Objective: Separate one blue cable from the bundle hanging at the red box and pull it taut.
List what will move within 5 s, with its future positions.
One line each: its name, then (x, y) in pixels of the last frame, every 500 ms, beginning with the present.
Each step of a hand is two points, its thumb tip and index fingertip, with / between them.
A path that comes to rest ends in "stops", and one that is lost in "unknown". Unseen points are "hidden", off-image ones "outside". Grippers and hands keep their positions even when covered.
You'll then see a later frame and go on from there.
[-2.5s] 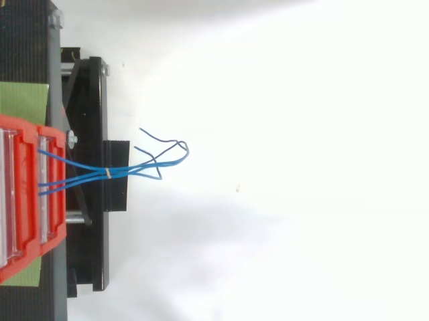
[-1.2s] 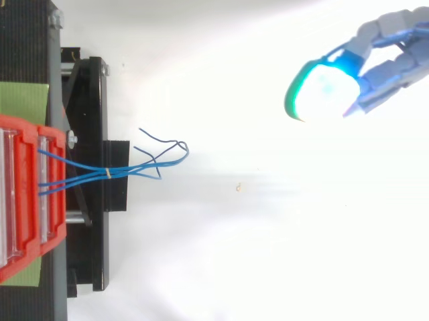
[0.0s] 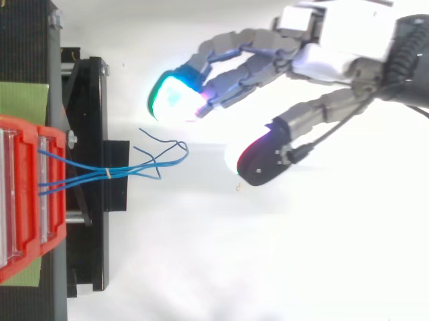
blue cable: (127, 166) (127, 166) (127, 166) (128, 166) (130, 169) (129, 172) (131, 171) (145, 177) (146, 180) (149, 180) (151, 177)
blue cable: (126, 169) (126, 169) (126, 169) (127, 169) (129, 171) (129, 175) (131, 174) (143, 182) (143, 187) (146, 188) (147, 184)
blue cable: (112, 175) (112, 175) (112, 175) (112, 175) (115, 177) (114, 181) (117, 181) (131, 185) (133, 190) (136, 192) (137, 189)
small tan rubber band: (108, 173) (108, 173) (108, 173) (108, 173) (109, 175) (110, 178) (111, 177) (117, 183) (130, 186) (140, 187) (147, 183)
robot hand: (237, 170)/(168, 114) (216, 188)/(148, 140) (198, 200)/(132, 161) (193, 194)/(128, 160) (190, 211)/(121, 177) (187, 213)/(115, 184) (183, 210)/(113, 184) (170, 219)/(119, 194) (161, 216)/(129, 201) (165, 220)/(138, 204) (168, 221)/(144, 200)

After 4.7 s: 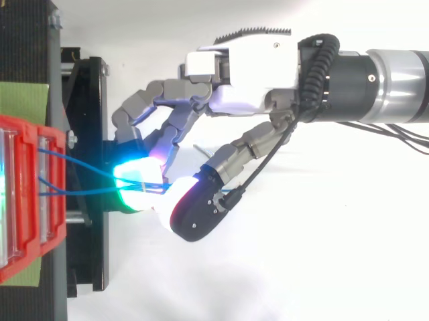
blue cable: (150, 180) (151, 175) (157, 164) (160, 160) (159, 162) (159, 165) (158, 167) (158, 167) (157, 169) (157, 167) (159, 163)
blue cable: (147, 187) (147, 183) (155, 172) (158, 169) (156, 171) (155, 177) (155, 181) (155, 184) (153, 184) (153, 180) (155, 174)
blue cable: (137, 191) (137, 188) (155, 178) (162, 177) (155, 177) (150, 180) (138, 188) (121, 199) (117, 193) (113, 188) (113, 189)
small tan rubber band: (143, 187) (150, 181) (154, 170) (160, 167) (166, 169) (173, 173) (178, 175) (182, 175) (182, 177) (180, 173) (177, 166)
robot hand: (170, 223)/(141, 204) (166, 219)/(146, 198) (170, 205)/(149, 189) (163, 187)/(152, 187) (170, 196)/(156, 187) (174, 196)/(165, 190) (185, 205)/(169, 191) (200, 221)/(170, 191) (194, 218)/(169, 191) (185, 209)/(167, 192) (182, 208)/(166, 192)

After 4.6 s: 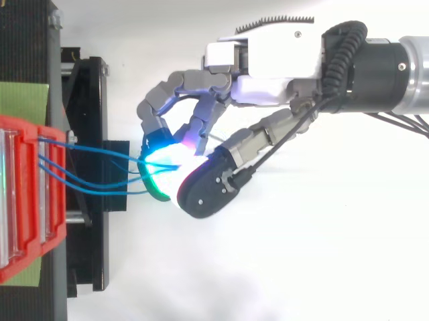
blue cable: (158, 164) (159, 163) (160, 165) (156, 171) stops
blue cable: (155, 177) (156, 174) (156, 175) (152, 183) stops
blue cable: (113, 189) (113, 189) (113, 189) (113, 189) (116, 197) (115, 193) (115, 193) (115, 196) (116, 198) (115, 195) (115, 195)
small tan rubber band: (180, 168) (176, 166) (176, 166) (178, 181) (191, 177) (189, 179) (189, 182) (191, 182) (195, 179) hidden hidden
robot hand: (180, 201)/(166, 192) (183, 209)/(166, 192) (161, 178)/(166, 193) (172, 202)/(163, 196) (187, 220)/(164, 197) (172, 201)/(164, 197) (173, 203)/(164, 197) (181, 214)/(166, 197) (183, 211)/(167, 197) (173, 198)/(166, 197) (173, 205)/(167, 197)

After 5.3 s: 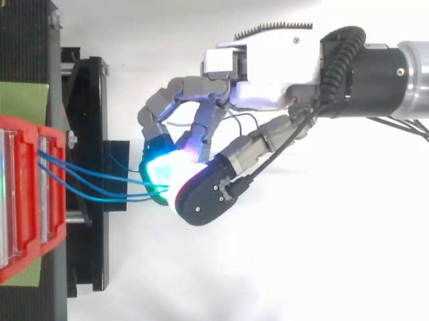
blue cable: (156, 175) (160, 165) (164, 161) (165, 161) (165, 161) (165, 161) (165, 159) (164, 157) stops
blue cable: (152, 185) (157, 178) (163, 174) (165, 177) (165, 180) (165, 182) (164, 183) (162, 182) (160, 179) (157, 173) (157, 174)
robot hand: (176, 209)/(167, 197) (187, 202)/(177, 182) (194, 198)/(187, 173) (201, 201)/(194, 170) (204, 203)/(196, 168) (197, 200)/(190, 168) (191, 192)/(184, 168) (185, 184)/(178, 169) (180, 176)/(172, 171) (193, 199)/(178, 170) (197, 201)/(179, 171)

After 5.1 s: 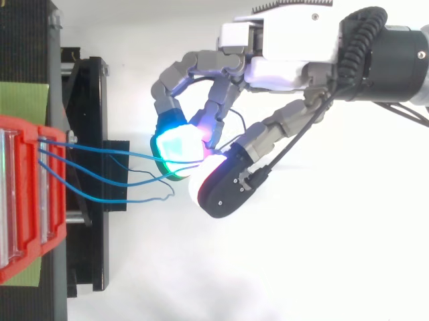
robot hand: (198, 201)/(179, 171) (192, 193)/(180, 172) (192, 195)/(180, 171) (201, 204)/(182, 171) (200, 201)/(182, 171) (193, 194)/(182, 171) (196, 198)/(182, 171) (198, 200)/(181, 171) (199, 200)/(181, 171) (200, 198)/(181, 167) (202, 195)/(181, 164)

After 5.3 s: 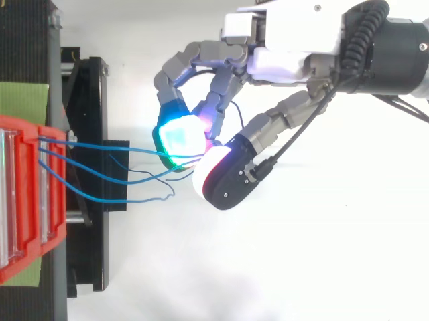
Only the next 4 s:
blue cable: (160, 150) (160, 150) (161, 150) (162, 151) (165, 153) (169, 155) (167, 158) (163, 157) (159, 152)
blue cable: (157, 173) (157, 169) (158, 172) (159, 170) (162, 165) (166, 170) (165, 173) (160, 171) (155, 171)
robot hand: (202, 194)/(181, 162) (199, 193)/(182, 162) (204, 196)/(183, 163) (200, 190)/(188, 161) (212, 198)/(200, 156) (214, 197)/(203, 160) (211, 194)/(197, 161) (213, 196)/(191, 158) (205, 192)/(185, 154)

